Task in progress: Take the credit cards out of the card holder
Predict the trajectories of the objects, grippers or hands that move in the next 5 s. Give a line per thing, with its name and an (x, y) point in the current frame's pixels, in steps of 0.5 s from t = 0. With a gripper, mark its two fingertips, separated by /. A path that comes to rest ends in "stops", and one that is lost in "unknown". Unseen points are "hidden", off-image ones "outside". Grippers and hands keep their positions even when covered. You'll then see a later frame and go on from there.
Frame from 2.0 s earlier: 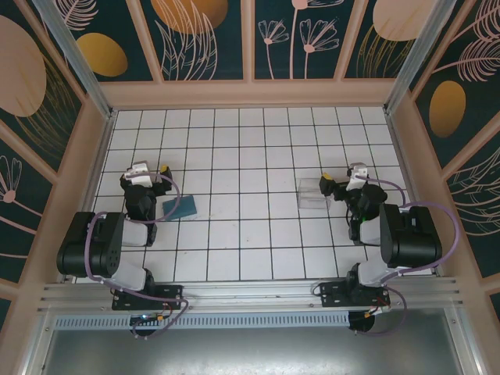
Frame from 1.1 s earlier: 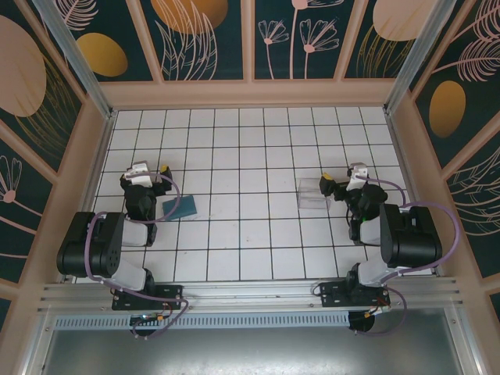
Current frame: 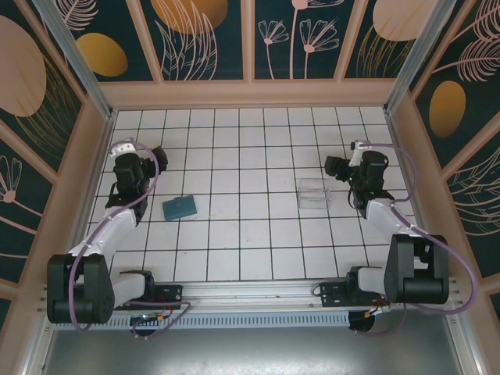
clear acrylic card stand: (313, 194) (313, 194) (313, 193) (311, 192) (290, 182) (255, 166) (252, 170) (254, 177) stops
robot's left gripper: (130, 160)/(155, 150) (145, 166)/(169, 156) (142, 172)/(168, 163) (141, 172)/(168, 164) (141, 172)/(168, 164) (142, 173)/(168, 165) (142, 174)/(169, 166) (142, 174)/(169, 167) (147, 186)/(172, 179) (161, 200)/(187, 192) (167, 206)/(193, 199)
robot's right gripper: (331, 158)/(350, 160) (330, 178)/(340, 181) (326, 185)/(335, 188) (323, 182)/(327, 183) (306, 174)/(307, 174) (265, 154)/(265, 154) (266, 161)/(267, 161) (268, 167)/(270, 167) (266, 168)/(277, 169) (272, 158)/(285, 160) (277, 165)/(291, 166)

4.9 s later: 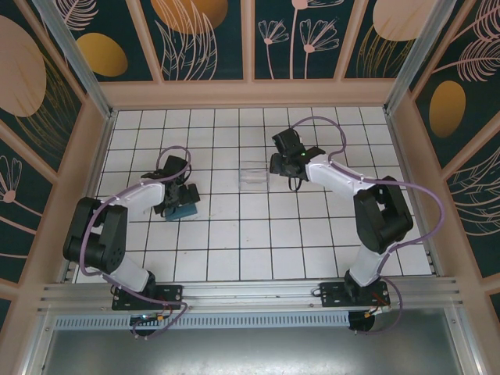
teal card holder: (180, 208) (194, 213) (227, 224) (249, 231) (251, 232) (252, 232) (249, 233) (248, 234) (248, 234) (248, 234) (244, 234)
robot's left gripper: (166, 206)/(192, 198) (179, 209)/(204, 204) (209, 225)/(235, 223) (246, 218)/(268, 226) (222, 220)/(241, 221) (223, 244)/(233, 243) (224, 243)/(231, 243) (224, 239)/(231, 239) (213, 219)/(221, 217) stops
robot's right gripper: (277, 165)/(291, 167) (277, 164)/(292, 165) (279, 175)/(293, 177) (287, 178)/(302, 179) (275, 200)/(286, 200) (257, 222)/(267, 221) (254, 235)/(264, 235) (251, 231)/(260, 228) (249, 231)/(251, 220) (252, 237)/(251, 226) (250, 233)/(249, 228)

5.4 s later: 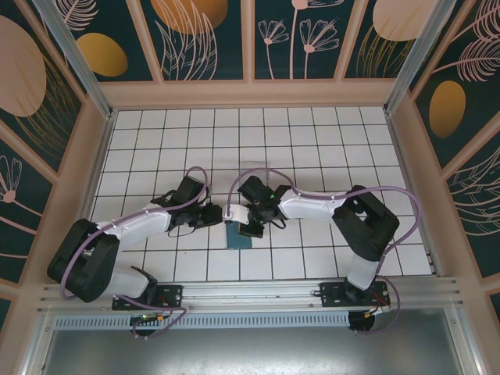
robot's left gripper: (215, 219)/(222, 218) (219, 223)/(226, 221) (216, 216)/(223, 214) (209, 208)/(218, 206) (208, 204)/(216, 202) (205, 202)/(214, 200) (206, 203)/(214, 201) (216, 212)/(227, 210) (218, 224)/(234, 221) (219, 227)/(234, 224) (214, 229)/(228, 227)
robot's right gripper: (241, 232)/(241, 230) (237, 230)/(238, 228) (237, 219)/(243, 209) (244, 216)/(256, 215) (229, 222)/(247, 222) (236, 230)/(252, 230) (244, 229)/(252, 229) (252, 230)/(252, 230) (244, 224)/(245, 224) stops

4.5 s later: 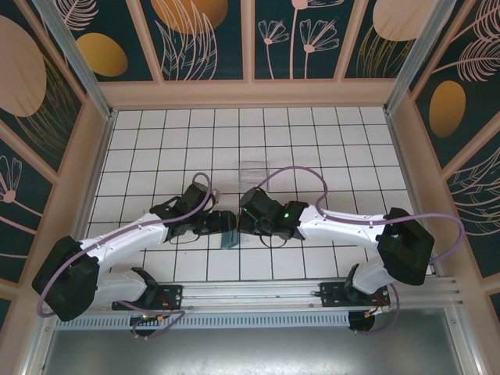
teal card holder: (231, 232) (231, 232) (235, 231) (240, 229) (244, 229) (243, 230) (241, 232) stops
robot's left gripper: (219, 227)/(234, 224) (214, 229)/(228, 227) (213, 229)/(218, 228) (226, 225)/(227, 224) (233, 222)/(233, 222) (230, 226)/(231, 226) (218, 230)/(225, 229) (210, 235)/(222, 234) (210, 233)/(222, 235) (216, 220)/(227, 221) (237, 216)/(243, 215)
robot's right gripper: (242, 223)/(243, 223) (242, 223)/(242, 223) (250, 225)/(251, 225) (264, 226)/(264, 226) (264, 218)/(276, 220) (246, 217)/(258, 219) (249, 226)/(261, 227) (254, 228)/(265, 230) stops

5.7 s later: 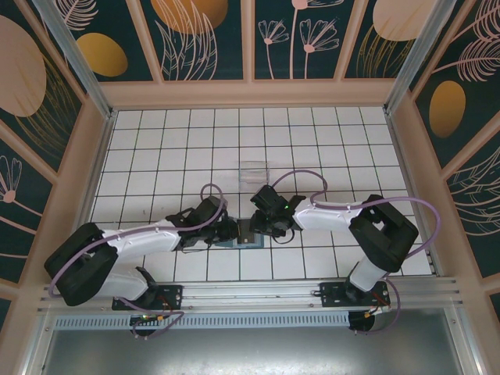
black credit card: (245, 231) (245, 231) (246, 231) (247, 231) (247, 231) (248, 230) (248, 230) (248, 230) (242, 230) (237, 228) (232, 223)
robot's left gripper: (231, 232)/(237, 231) (228, 231)/(235, 229) (233, 233)/(238, 231) (237, 233)/(240, 231) (238, 233)/(241, 231) (240, 233)/(242, 231) (241, 233)/(241, 232) (241, 233)/(241, 232) (238, 232)/(239, 232) (233, 230)/(233, 230) (227, 223)/(228, 223)

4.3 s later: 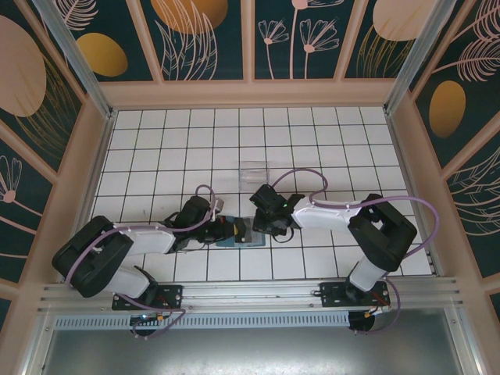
black credit card: (238, 230) (234, 225) (230, 220) (236, 203) (240, 188) (247, 177) (256, 175) (256, 178) stops
robot's left gripper: (235, 231)/(235, 231) (229, 226)/(229, 226) (226, 219)/(226, 219) (228, 202)/(229, 202) (236, 188)/(236, 188) (249, 174)/(249, 174) (254, 170)/(254, 171) (252, 175)/(252, 176) (254, 178)/(254, 179) (255, 177)/(255, 179) (253, 171)/(253, 179)
robot's right gripper: (259, 227)/(265, 229) (257, 227)/(265, 229) (256, 228)/(266, 230) (255, 221)/(267, 223) (274, 211)/(286, 214) (292, 199)/(303, 203) (295, 200)/(307, 204) stops

